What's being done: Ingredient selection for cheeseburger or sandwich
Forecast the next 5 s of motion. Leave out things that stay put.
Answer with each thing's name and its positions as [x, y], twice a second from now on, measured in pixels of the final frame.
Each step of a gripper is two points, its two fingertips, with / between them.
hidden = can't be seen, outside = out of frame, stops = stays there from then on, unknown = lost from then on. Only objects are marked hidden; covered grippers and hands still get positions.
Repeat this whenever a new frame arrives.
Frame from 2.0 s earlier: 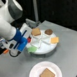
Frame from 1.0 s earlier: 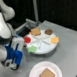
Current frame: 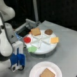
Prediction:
green lettuce leaf: [32, 49] [32, 49] [32, 49] [32, 49] [32, 49] [32, 49] [32, 49] [32, 49] [32, 48] [31, 47] [30, 49]
gripper: [26, 56]/[26, 47] [27, 55]/[28, 46] [29, 54]/[29, 45] [29, 53]/[29, 44] [29, 53]/[29, 44] [30, 53]/[29, 44] [30, 52]/[30, 45] [30, 50]/[30, 48] [30, 49]/[30, 48] [28, 48]/[28, 48] [27, 50]/[27, 49]

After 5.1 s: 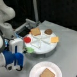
green lettuce leaf: [30, 50] [32, 55] [38, 63] [42, 70] [47, 74] [48, 75] [49, 76] [48, 75] [47, 75] [46, 75] [47, 75]
gripper: [27, 51]/[27, 50] [28, 55]/[28, 55] [35, 64]/[35, 64] [39, 72]/[39, 72] [44, 75]/[44, 75] [45, 76]/[45, 76] [46, 76]/[46, 76] [46, 76]/[46, 76] [45, 76]/[45, 76] [43, 75]/[43, 74] [44, 75]/[44, 75]

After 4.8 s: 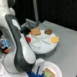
green lettuce leaf: [47, 74] [47, 76] [47, 76] [48, 76] [48, 75] [48, 75] [48, 75] [48, 74] stops
gripper: [44, 75]/[44, 74] [45, 76]/[45, 76] [44, 76]/[45, 76] [45, 76]/[45, 75] [45, 75]/[46, 75] [45, 75]/[46, 75] [45, 75]/[45, 75] outside/[46, 71] outside/[46, 68] [39, 74]/[44, 62] [42, 63]/[49, 53]

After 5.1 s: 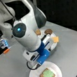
gripper: [42, 61]/[49, 51] [37, 52]/[45, 43] [36, 45]/[43, 38] [38, 41]/[44, 34] [37, 41]/[44, 35] [38, 40]/[44, 35] [37, 41]/[43, 36] [37, 42]/[43, 36] stops

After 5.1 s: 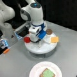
red tomato slice: [27, 40] [27, 40] [27, 41] [27, 43] [28, 44] [28, 45] [28, 46] [28, 46] [29, 46] [30, 47] [31, 48]
brown bread slice: hidden hidden [34, 32] [33, 33] [31, 34] [30, 35] [30, 36] [29, 36] [29, 36] [28, 37] [28, 38]
dark brown burger patty: [48, 32] [48, 32] [47, 31] [45, 31] [43, 31] [42, 31] hidden hidden hidden hidden hidden
yellow cheese slice: [55, 40] [55, 40] [54, 39] [54, 37] [53, 36] [53, 35] [52, 35] [52, 34] [52, 34] [51, 33] [50, 33]
gripper: [38, 42]/[43, 36] [38, 42]/[42, 36] [38, 42]/[42, 36] [38, 43]/[40, 37] [38, 44]/[40, 37] [39, 43]/[40, 37] [40, 43]/[39, 36] [41, 43]/[39, 36] [42, 43]/[39, 37] [43, 43]/[39, 37] [43, 43]/[38, 37]

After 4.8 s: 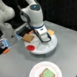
gripper: [43, 43]/[39, 37] [43, 43]/[38, 37] [43, 43]/[38, 37] [43, 42]/[38, 38] [43, 43]/[38, 38] [43, 43]/[38, 38] [43, 43]/[38, 37] [43, 42]/[38, 37] [42, 41]/[38, 35] [38, 42]/[37, 35] [33, 42]/[37, 35]

